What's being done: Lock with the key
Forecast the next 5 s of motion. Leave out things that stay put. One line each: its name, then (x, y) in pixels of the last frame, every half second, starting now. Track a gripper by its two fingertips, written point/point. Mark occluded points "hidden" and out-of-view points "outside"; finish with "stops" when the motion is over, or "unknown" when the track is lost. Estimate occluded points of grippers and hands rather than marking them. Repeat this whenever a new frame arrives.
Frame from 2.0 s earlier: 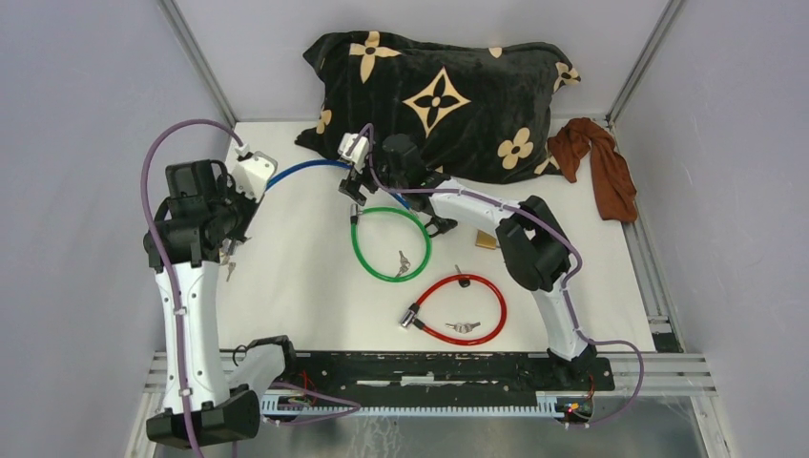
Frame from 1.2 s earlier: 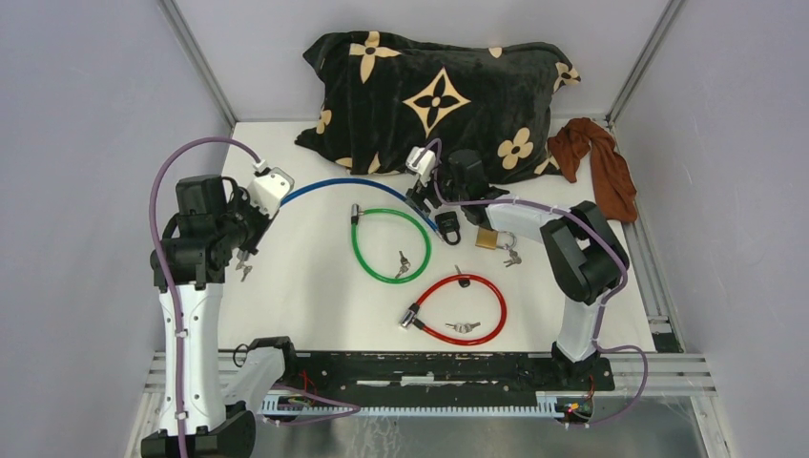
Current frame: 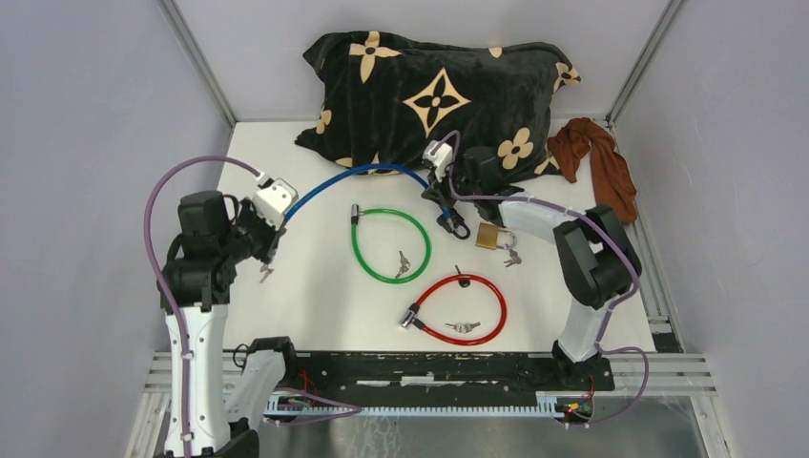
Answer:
blue cable lock: (362, 210) (414, 191) (409, 192) (404, 193) (364, 207) (299, 234) (297, 261) (296, 259) (295, 258) (298, 256) (297, 249)
silver keys of blue lock: (265, 272) (376, 270) (382, 269) (388, 269) (390, 278) (375, 256) (366, 264) (369, 264) (371, 268) (367, 269) (358, 273)
robot's left gripper: (284, 227)/(284, 227) (324, 224)/(335, 234) (372, 249)/(381, 272) (374, 248)/(379, 256) (364, 239)/(364, 239) (309, 259)/(309, 260) (306, 270)/(306, 270) (306, 269)/(306, 270) (306, 269)/(306, 270) (306, 269)/(306, 270) (300, 261)/(300, 261)
robot's right gripper: (425, 191)/(426, 191) (441, 125)/(442, 124) (442, 107)/(443, 106) (425, 125)/(426, 124) (384, 151)/(385, 150) (339, 210)/(339, 208) (340, 226)/(341, 224) (334, 220)/(335, 218) (335, 217)/(336, 215) (335, 224)/(336, 222) (333, 231)/(338, 221)

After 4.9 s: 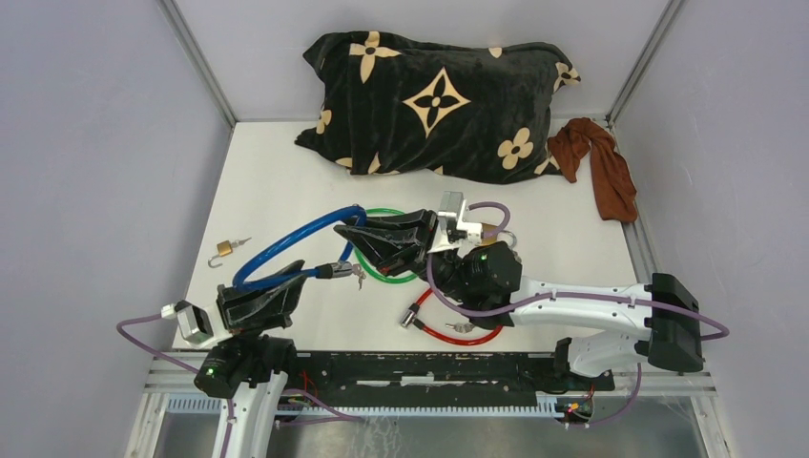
blue cable lock: (298, 249) (291, 248) (284, 246) (283, 245) (282, 250) (277, 247) (279, 249) (273, 242) (254, 245) stops
robot's right gripper: (337, 223)/(339, 221) (326, 247)/(331, 232) (329, 269)/(338, 220) (355, 278)/(357, 234) (339, 242)/(339, 233) (328, 239)/(329, 232) (335, 275)/(329, 238) (331, 270)/(329, 258) (317, 275)/(314, 263) (318, 278)/(312, 254) (334, 257)/(331, 220)

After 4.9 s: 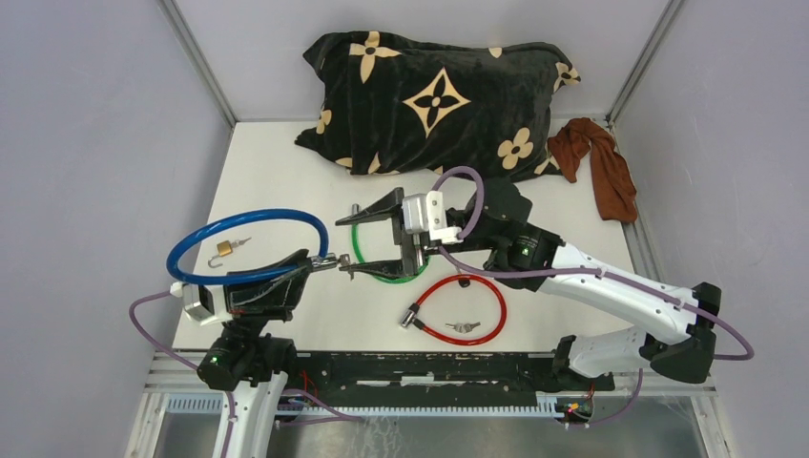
robot's right gripper: (339, 263)/(336, 223) (311, 240)/(311, 240) (335, 269)/(333, 237) (348, 272)/(345, 241) (344, 269)/(341, 240) (354, 289)/(357, 257) (347, 287)/(351, 268) (342, 272)/(345, 260) (343, 260)/(343, 260) (341, 277)/(345, 250) (320, 241)/(334, 193)

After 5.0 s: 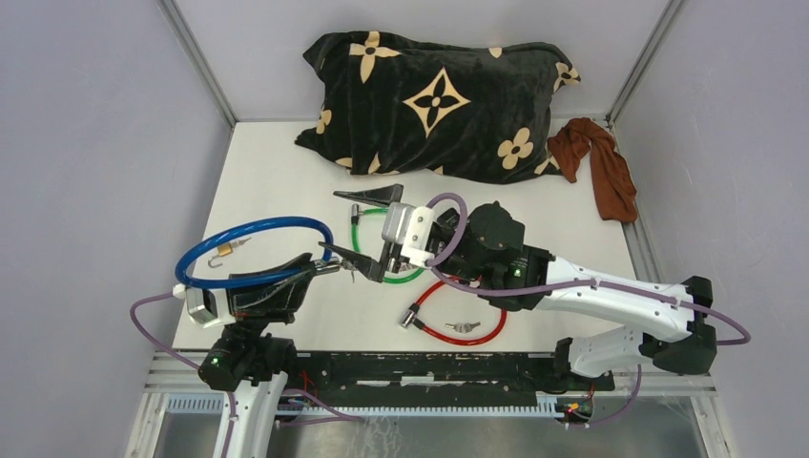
robot's right gripper: (319, 240)/(332, 194) (311, 240)/(312, 238) (314, 228)/(315, 226) (316, 227)/(316, 225) (315, 228)/(315, 226) (317, 234)/(317, 232) (318, 232)/(318, 230) (317, 230)/(317, 228) (309, 230)/(310, 228) (303, 241)/(305, 229) (318, 289)/(314, 236)

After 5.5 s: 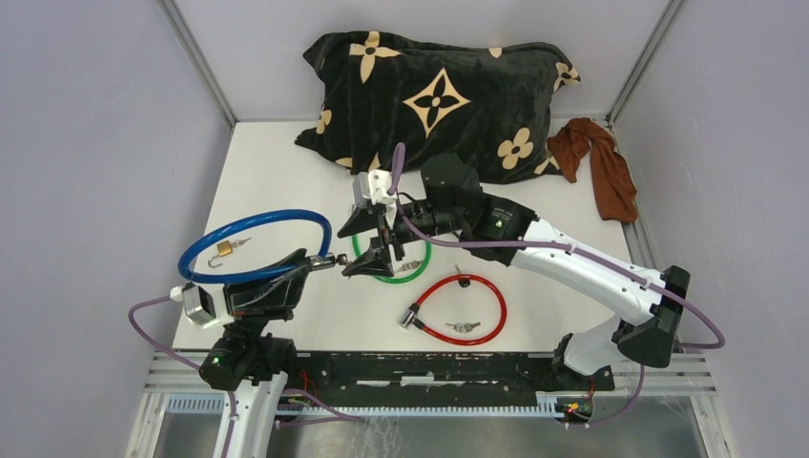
blue cable lock: (255, 245) (256, 245) (258, 226) (257, 210) (265, 209) (272, 225) (279, 222) (279, 221) (278, 214) (284, 191) (334, 243)
silver keys of blue lock: (343, 262) (344, 266) (342, 261) (340, 254) (346, 260) (350, 262) (353, 268) (350, 262) hidden (439, 263) (420, 256)
robot's left gripper: (304, 253)/(305, 257) (304, 254)/(305, 257) (308, 247)/(309, 250) (303, 239)/(304, 242) (308, 240)/(309, 243) (312, 244)/(314, 247) (317, 247)/(318, 250) (317, 247)/(318, 250) (323, 248)/(324, 251) (316, 218)/(317, 218) (338, 278)/(343, 270)
robot's right gripper: (343, 271)/(338, 236) (339, 262)/(338, 257) (341, 260)/(341, 260) (338, 248)/(338, 248) (338, 253)/(350, 203) (327, 222)/(328, 221) (347, 239)/(357, 187) (346, 271)/(344, 256) (366, 260)/(366, 260) (444, 253)/(444, 253) (423, 255)/(423, 255)

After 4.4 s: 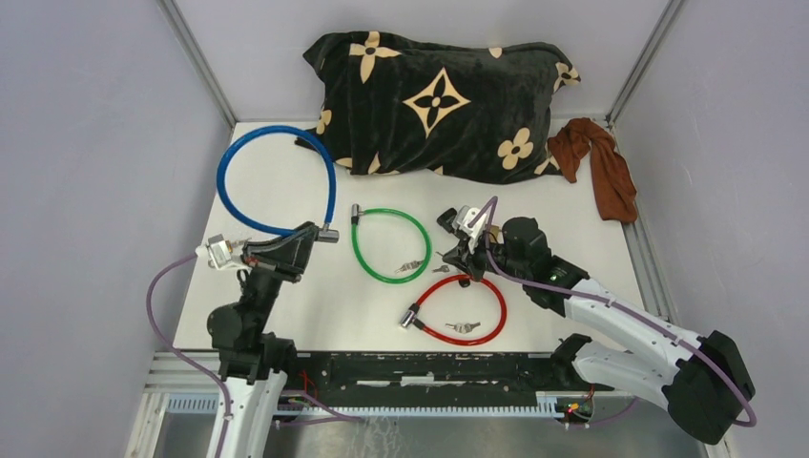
blue cable lock: (277, 183) (327, 236) (337, 250) stops
silver keys of blue lock: (441, 264) (422, 257) hidden hidden (327, 254) (327, 254) (327, 254) (327, 254) hidden hidden hidden
small brass padlock with keys: (227, 251) (227, 251) hidden hidden (227, 251) hidden hidden (279, 235) hidden hidden hidden
robot's left gripper: (312, 222)/(313, 222) (341, 275)/(343, 272) (314, 284)/(331, 259) (259, 220)/(294, 207) (216, 242)/(246, 257) (215, 244)/(231, 260) (225, 253)/(228, 257) (235, 227)/(240, 234) (336, 229)/(336, 240) (352, 237)/(351, 248) (352, 238)/(351, 249)
robot's right gripper: (444, 257)/(444, 257) (431, 252)/(431, 252) (342, 246)/(342, 246) (331, 254)/(342, 242) (350, 254)/(363, 220) (369, 267)/(381, 233) (375, 261)/(389, 225) (390, 253)/(408, 220) (401, 222)/(417, 208) (361, 241)/(374, 228) (352, 242)/(356, 239)

